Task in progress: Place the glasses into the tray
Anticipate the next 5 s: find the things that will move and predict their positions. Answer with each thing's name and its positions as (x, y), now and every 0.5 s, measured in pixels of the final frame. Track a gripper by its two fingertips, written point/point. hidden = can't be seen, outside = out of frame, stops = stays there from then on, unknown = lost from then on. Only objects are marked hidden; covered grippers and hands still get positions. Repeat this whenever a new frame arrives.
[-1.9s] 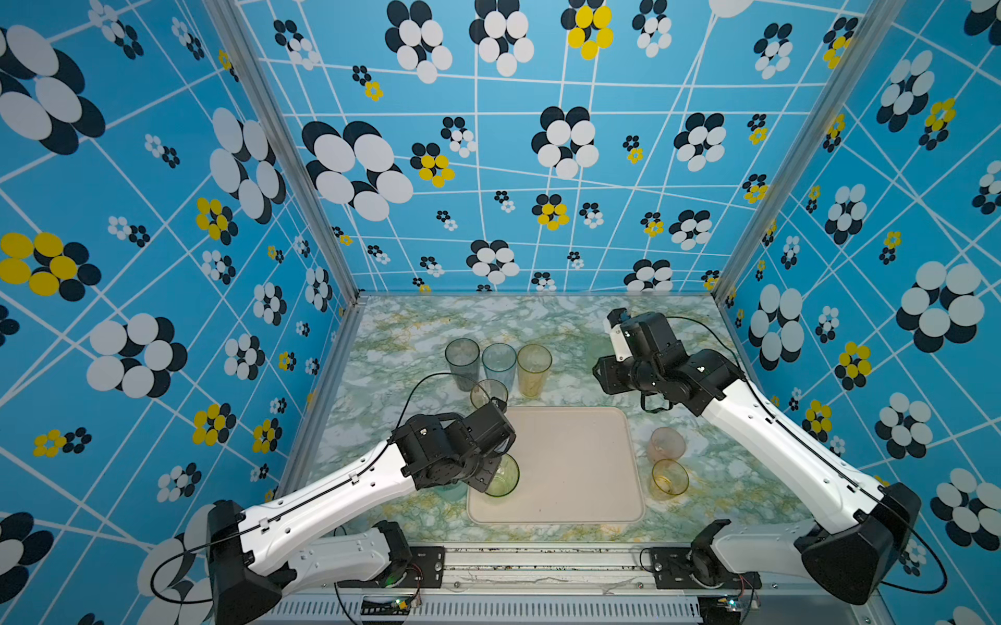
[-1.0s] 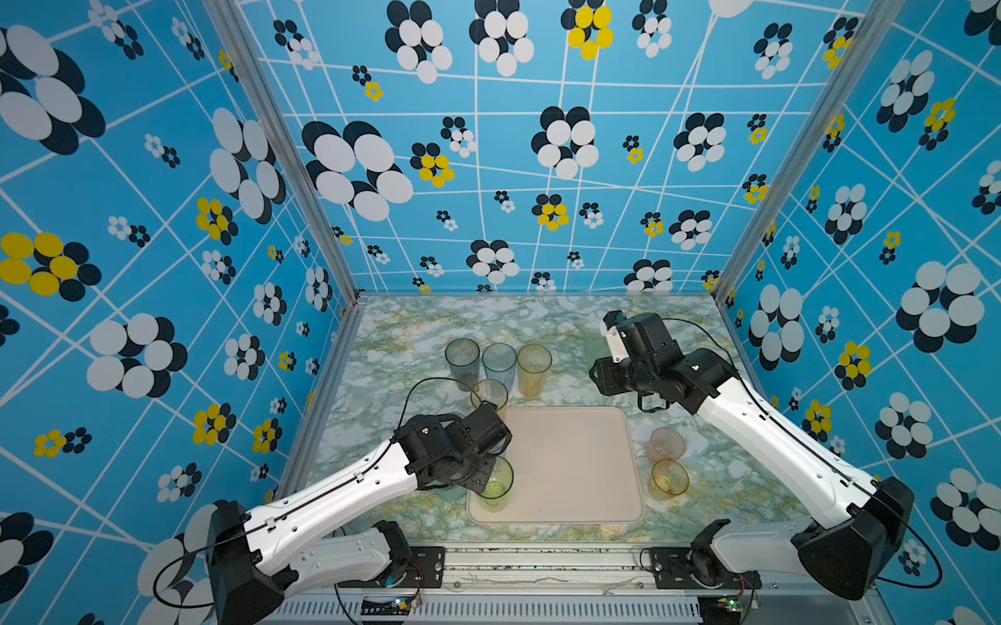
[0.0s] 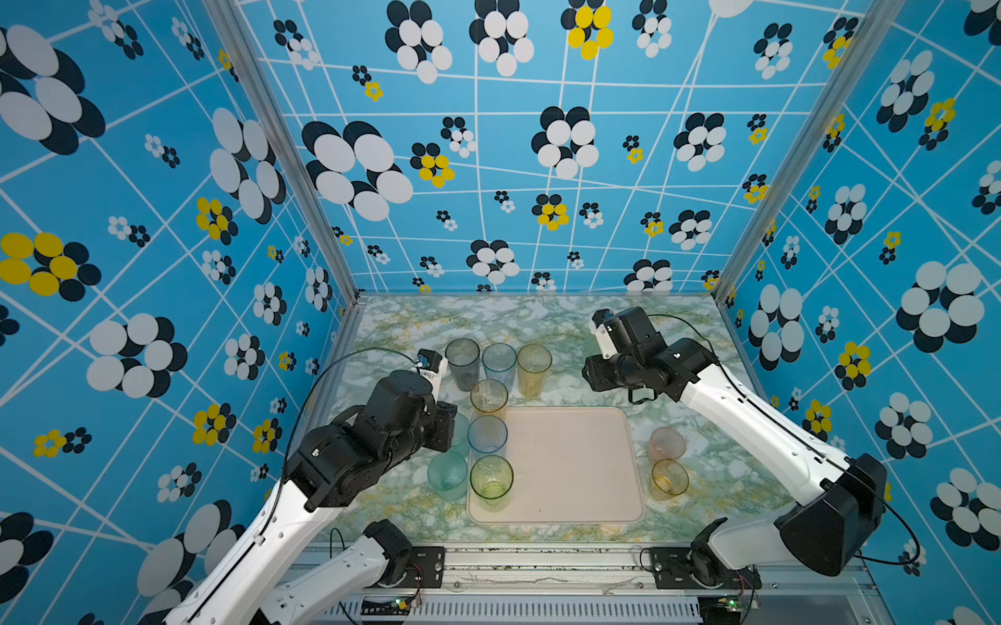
tall amber glass: (533, 369) (533, 369) (533, 369) (533, 369) (533, 369) (533, 369) (533, 369) (535, 369) (546, 366) (542, 378) (535, 391)
robot's left gripper: (448, 408)/(459, 410) (433, 362)/(444, 362) (429, 366)/(442, 366) stops
robot's right gripper: (583, 373)/(600, 370) (564, 357)/(580, 353) (554, 351)/(567, 348) (551, 352)/(562, 349) (550, 353)/(559, 351) (548, 355)/(556, 353) (547, 357)/(553, 355) (549, 356)/(550, 356) (565, 355)/(566, 355) (565, 364)/(566, 364) (549, 377)/(550, 376)

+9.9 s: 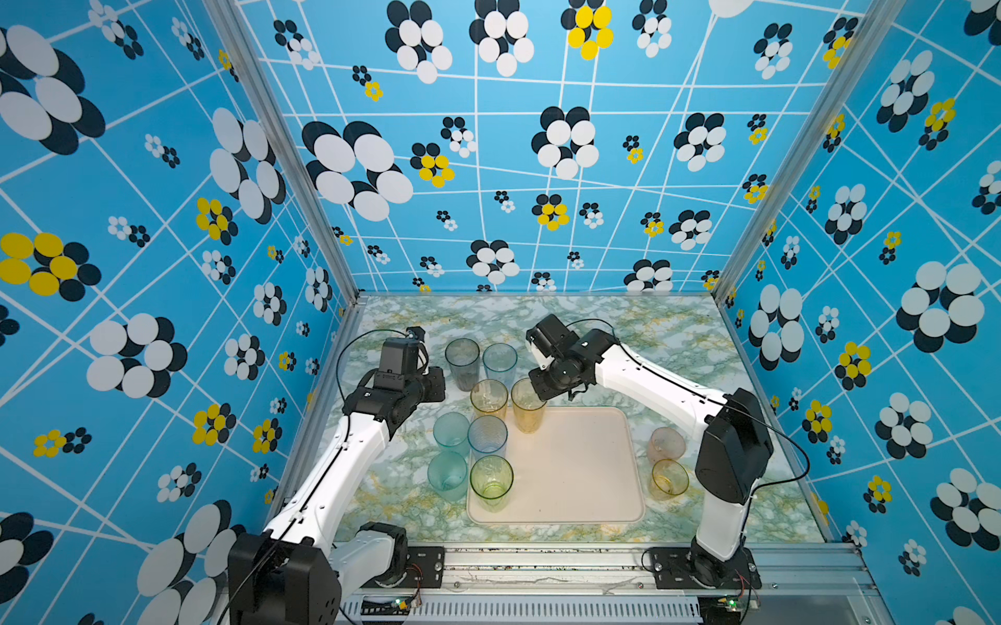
tall dark grey glass: (463, 362) (463, 362) (463, 362) (463, 362) (463, 362) (463, 363) (462, 363) (473, 365) (502, 373) (532, 380) (540, 418)
robot's left gripper: (430, 376)/(442, 375) (430, 376)/(442, 375) (429, 374)/(443, 374) (435, 350)/(447, 349) (439, 350)/(449, 350) (441, 352)/(449, 353) (444, 351)/(445, 351) (440, 345)/(441, 345) (424, 308)/(426, 309) (512, 365)/(514, 366) (537, 423)/(538, 425)
robot's right gripper: (540, 388)/(543, 387) (536, 386)/(545, 383) (543, 375)/(556, 370) (553, 370)/(567, 365) (558, 368)/(571, 364) (559, 370)/(573, 366) (559, 371)/(572, 366) (561, 378)/(574, 374) (589, 370)/(603, 368) (616, 360)/(632, 359) (622, 358)/(638, 358)

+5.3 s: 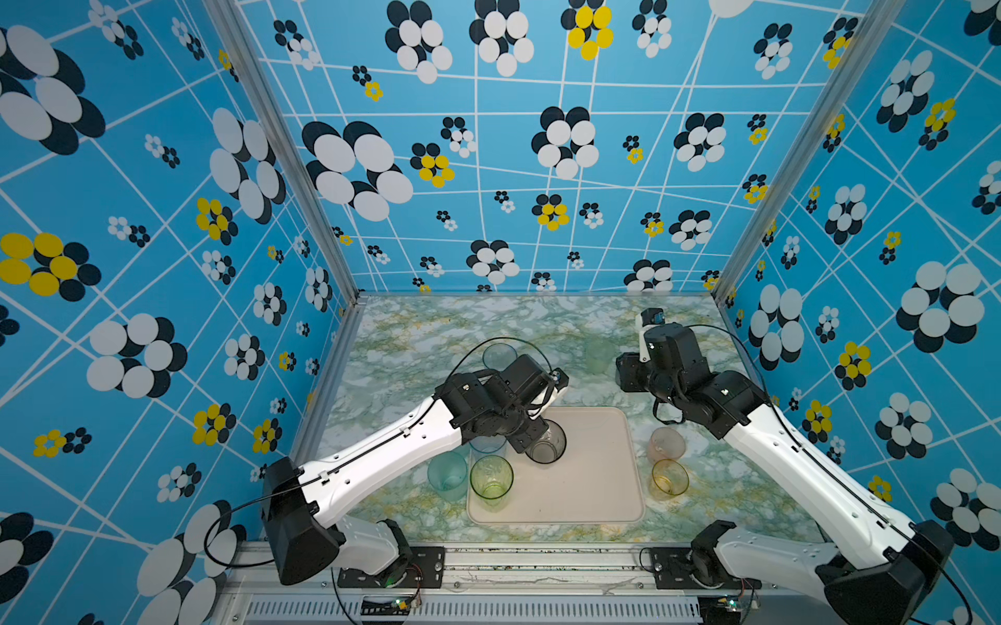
robot's left gripper: (533, 424)/(534, 425) (525, 420)/(526, 421) (524, 423)/(525, 424) (521, 420)/(522, 421) (516, 419)/(521, 424) (515, 416)/(522, 422) (488, 369)/(496, 373) (441, 382)/(449, 382) (444, 376)/(452, 376) stops
robot's right gripper: (617, 361)/(633, 361) (610, 367)/(625, 367) (604, 370)/(619, 370) (602, 372)/(617, 371) (600, 372)/(615, 372) (598, 373)/(613, 372) (593, 371)/(608, 370) (562, 354)/(575, 352) (525, 343)/(537, 339) (514, 352)/(523, 348) (511, 354)/(520, 350)

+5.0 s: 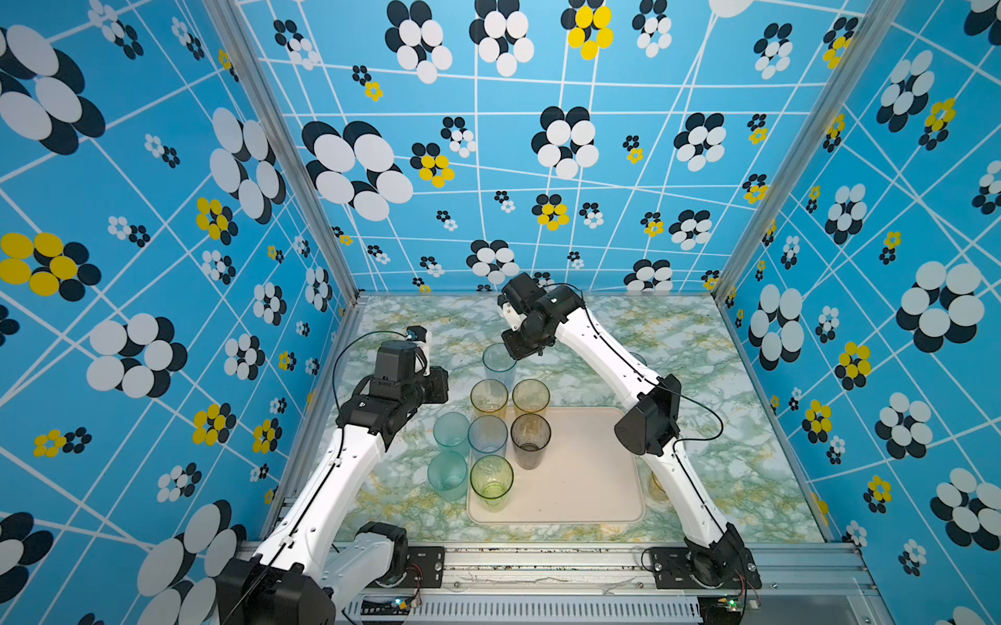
light blue glass: (500, 367) (500, 367) (502, 367) (515, 352) (595, 346) (602, 444) (563, 471) (540, 484) stops
robot's right gripper: (511, 354)/(519, 350) (510, 357)/(516, 354) (513, 355)/(515, 354) (526, 344)/(528, 343) (614, 325)/(615, 325) (619, 431)/(620, 430) (571, 460)/(573, 459) (553, 467)/(554, 466) (549, 465)/(550, 464) (544, 466)/(550, 461) (546, 461)/(556, 453)

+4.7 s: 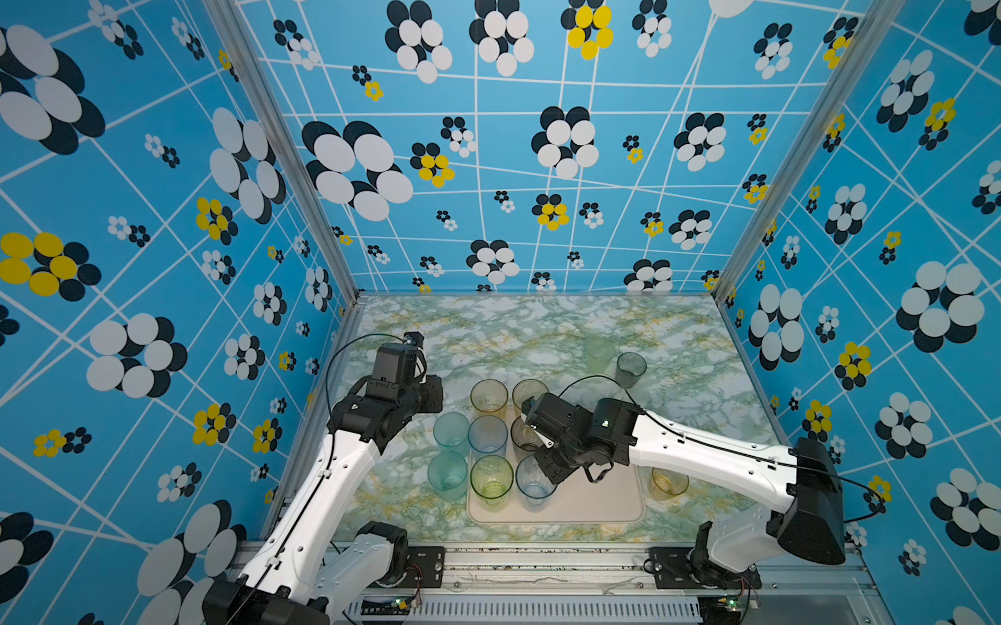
teal glass: (454, 436) (454, 436) (454, 436) (454, 436) (454, 436) (454, 436) (454, 436) (447, 415) (441, 393) (435, 372) (520, 372)
robot's left gripper: (430, 385)/(439, 385) (430, 390)/(438, 390) (430, 400)/(437, 400) (430, 404)/(436, 404) (431, 411)/(437, 411) (432, 417)/(439, 417) (435, 419)/(441, 419) (438, 420)/(438, 420) (434, 419)/(434, 419) (415, 365)/(416, 365) (515, 315)/(515, 315)
robot's right gripper: (543, 466)/(551, 460) (552, 453)/(564, 444) (611, 392)/(629, 388) (612, 383)/(629, 380) (603, 385)/(620, 381) (601, 384)/(618, 381) (601, 386)/(618, 382) (602, 388)/(619, 384) (603, 389)/(620, 385) (607, 387)/(625, 383) (640, 374)/(659, 374)

